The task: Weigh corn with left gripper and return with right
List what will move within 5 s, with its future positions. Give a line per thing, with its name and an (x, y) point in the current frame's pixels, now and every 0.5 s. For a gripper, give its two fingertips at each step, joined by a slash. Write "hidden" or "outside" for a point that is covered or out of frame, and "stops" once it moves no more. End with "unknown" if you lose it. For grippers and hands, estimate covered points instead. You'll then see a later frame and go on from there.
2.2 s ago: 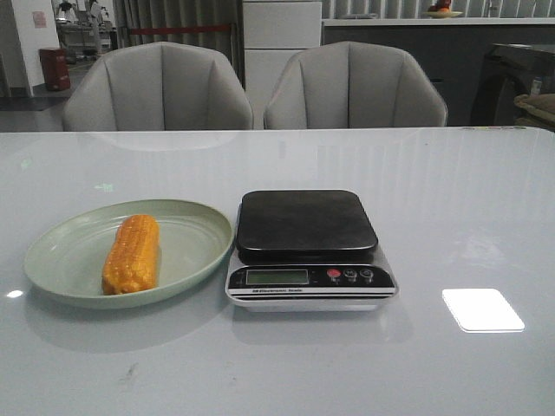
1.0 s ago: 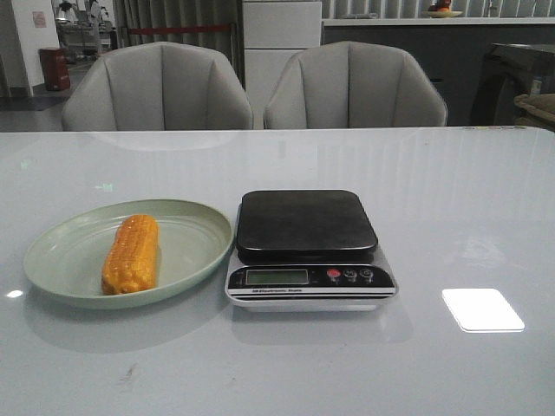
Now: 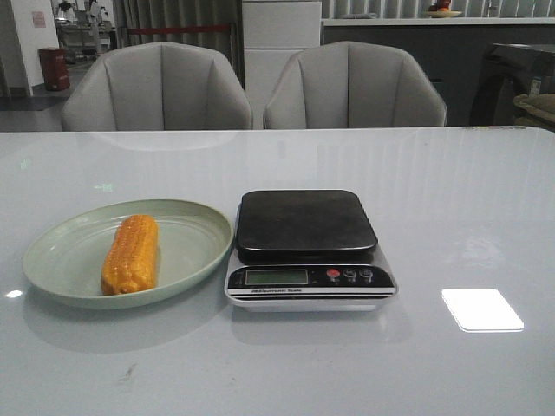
orange corn cob: (132, 254) (132, 254) (132, 254) (132, 254) (134, 254) (197, 199) (269, 196) (286, 201) (289, 205) stops
robot's left gripper: outside outside outside (95, 228)/(159, 229) (123, 287)/(178, 287) (198, 209)/(228, 208) (282, 220)/(313, 215) (287, 228)/(339, 217) (251, 184)/(309, 174) (89, 114)/(152, 108) outside

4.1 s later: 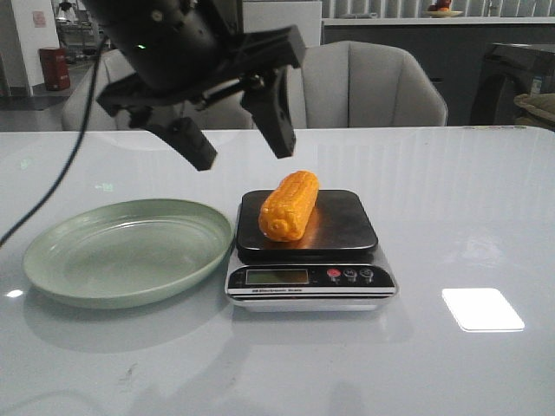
robot's left gripper: (230, 170)/(288, 161) (40, 108)/(104, 103) outside outside outside outside outside stops
robot's right gripper: outside outside outside outside outside outside outside (431, 85)/(511, 104) (280, 100)/(351, 120) (254, 174)/(320, 186) (261, 228)/(308, 236)

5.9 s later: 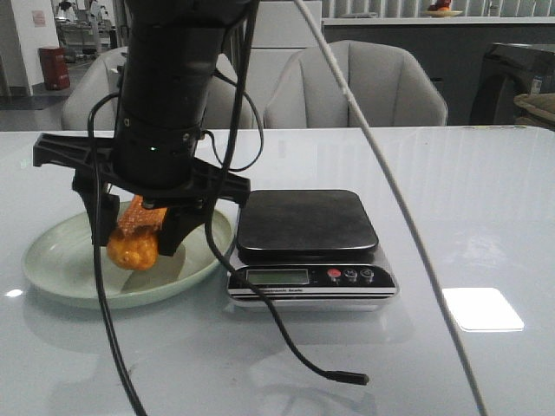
orange corn cob: (138, 231) (136, 250) stops
robot's right gripper: (108, 248)/(161, 257) (98, 231)/(163, 243) (215, 172)/(276, 173) (306, 99)/(366, 97) (412, 40)/(483, 40) outside outside outside stops

